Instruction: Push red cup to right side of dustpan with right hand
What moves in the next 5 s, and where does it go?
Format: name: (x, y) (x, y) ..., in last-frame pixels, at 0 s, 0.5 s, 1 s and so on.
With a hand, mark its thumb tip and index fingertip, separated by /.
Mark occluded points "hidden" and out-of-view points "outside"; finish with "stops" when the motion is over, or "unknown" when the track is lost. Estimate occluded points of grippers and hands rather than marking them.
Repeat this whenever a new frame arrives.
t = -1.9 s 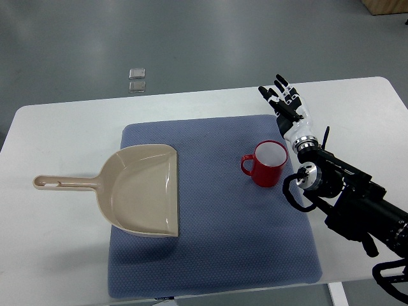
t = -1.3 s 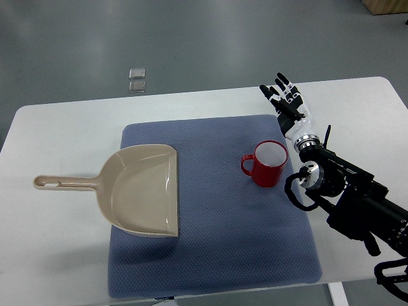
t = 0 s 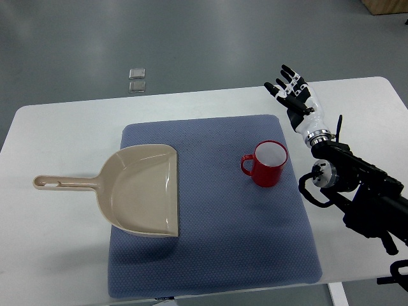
right robot hand: (266, 84)/(283, 66) (296, 108)/(308, 80) (293, 147)/(299, 112) (283, 159)/(285, 122) (279, 160)/(280, 122) (274, 160)/(276, 122) (269, 164)/(272, 127) (266, 168)/(268, 130) (262, 168)/(265, 130) (259, 170)/(262, 133) (255, 173)/(258, 135)

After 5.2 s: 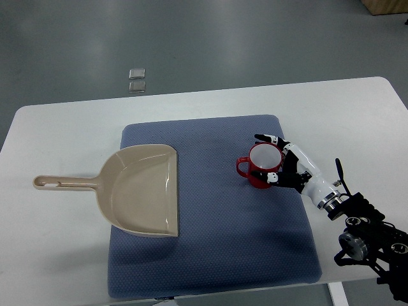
red cup: (262, 166) (252, 170) (239, 174) (229, 178) (222, 180) (214, 183) stops
right robot hand: (252, 173)/(255, 136) (241, 177)/(245, 139) (227, 181)/(231, 142) (217, 184)/(221, 145) (210, 186)/(214, 148) (203, 188)/(207, 150) (206, 186)/(209, 150) (209, 175)/(213, 139) (208, 175)/(213, 137) (205, 178)/(209, 137) (202, 183)/(204, 142)

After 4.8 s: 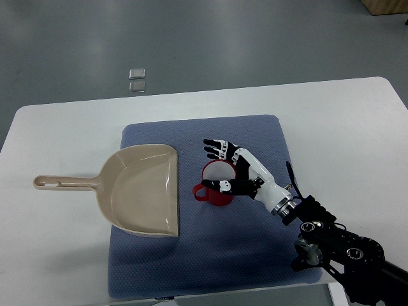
red cup: (217, 183) (217, 183) (217, 183) (217, 183) (213, 185) (201, 192) (195, 196) (190, 200) (187, 203) (189, 202) (190, 201)
right robot hand: (202, 182)/(204, 141) (202, 184)/(204, 143) (202, 186)/(204, 145) (201, 187)/(205, 147) (197, 192)/(199, 150) (185, 200)/(186, 157) (179, 205)/(180, 161) (176, 210)/(174, 165) (173, 213)/(171, 168) (174, 209)/(172, 164) (174, 204)/(173, 160)

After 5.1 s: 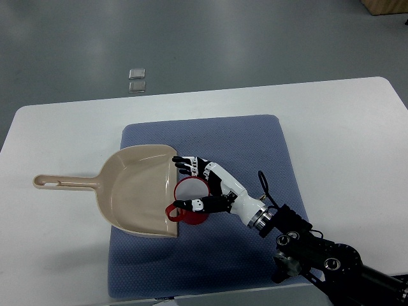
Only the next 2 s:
right robot hand: (174, 203)/(173, 159) (191, 178)/(194, 137) (224, 132)/(232, 96) (248, 99)/(261, 72) (255, 103)/(270, 80)

